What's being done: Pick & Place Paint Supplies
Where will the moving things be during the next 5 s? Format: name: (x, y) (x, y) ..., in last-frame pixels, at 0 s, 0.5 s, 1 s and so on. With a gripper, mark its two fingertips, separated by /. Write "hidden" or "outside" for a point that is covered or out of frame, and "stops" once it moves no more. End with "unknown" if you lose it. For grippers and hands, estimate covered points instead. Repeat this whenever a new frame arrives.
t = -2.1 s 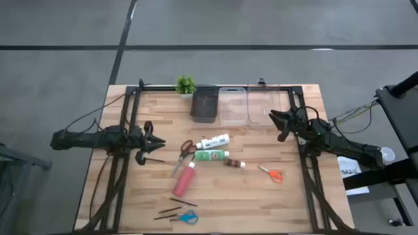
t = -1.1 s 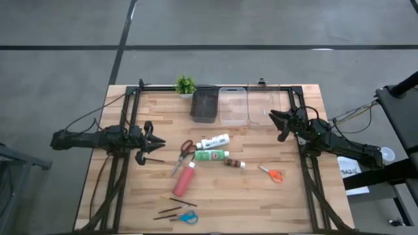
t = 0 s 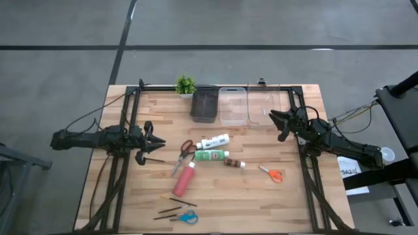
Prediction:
robot's right gripper: (269, 114)/(270, 111) (269, 114)/(270, 111) (268, 119)/(268, 116) (280, 136)/(277, 132) (282, 145)/(278, 141) (284, 147)/(280, 143) (302, 142)/(298, 136) (268, 132)/(266, 127) (245, 132)/(244, 127) (233, 147)/(232, 142) (234, 152)/(235, 147)

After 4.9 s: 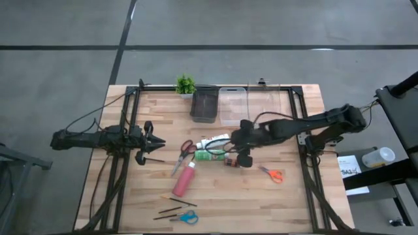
small brown paint bottle: (234, 163) (234, 163) (234, 163) (234, 163) (234, 163) (234, 163) (234, 163) (234, 163) (234, 163) (235, 160) (244, 141)
robot's right gripper: (233, 149)/(234, 144) (235, 165)/(236, 156) (235, 167)/(237, 156) (235, 170)/(236, 159) (236, 170)/(237, 160) (235, 170)/(236, 160) (235, 169)/(236, 162) (235, 168)/(236, 162) (235, 168)/(236, 162) (235, 165)/(236, 159) (244, 148)/(246, 142)

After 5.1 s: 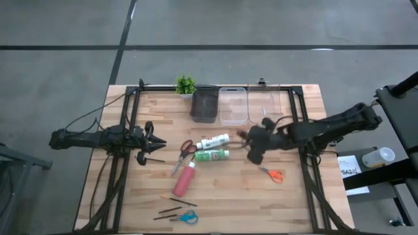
small brown paint bottle: (246, 137) hidden hidden hidden (261, 102) (261, 105) stops
robot's right gripper: (247, 140)/(249, 135) (258, 103)/(262, 99) (266, 86)/(271, 84) (260, 94)/(265, 92) (262, 104)/(266, 102) (259, 109)/(266, 106) (257, 109)/(267, 106) (257, 107)/(268, 103) (258, 96)/(268, 93) (251, 101)/(258, 93) (236, 135)/(236, 121)

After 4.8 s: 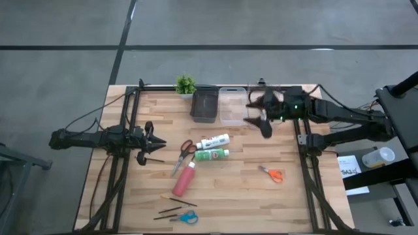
robot's right gripper: (243, 120)/(245, 107) (225, 154)/(224, 139) (215, 158)/(215, 144) (215, 161)/(215, 148) (216, 162)/(217, 150) (217, 163)/(217, 150) stops

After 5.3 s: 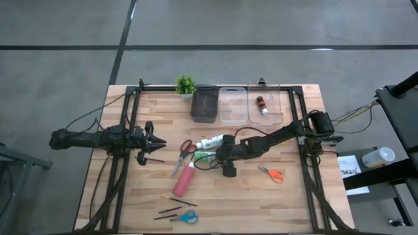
small brown paint bottle: (262, 106) (262, 106) (262, 106) (262, 106) (262, 106) hidden hidden (270, 104) stops
green paint bottle: (212, 156) (212, 150) (219, 137) (251, 102) (273, 89) (265, 95) (262, 99) (260, 101) stops
robot's right gripper: (218, 162)/(218, 153) (217, 160)/(218, 151) (223, 146)/(225, 136) (256, 110)/(263, 103) (270, 101)/(279, 97) (268, 104)/(277, 100) (261, 108)/(268, 104) (259, 112)/(267, 108) stops

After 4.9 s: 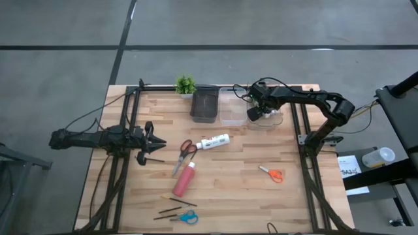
robot's right gripper: (259, 114)/(266, 110) (259, 114)/(266, 110) (256, 114)/(263, 110) (254, 116)/(265, 109) (255, 110)/(267, 104) (242, 123)/(249, 110) (222, 148)/(221, 130) (211, 153)/(209, 136) (212, 147)/(212, 132) (217, 150)/(216, 135) (217, 151)/(217, 138)

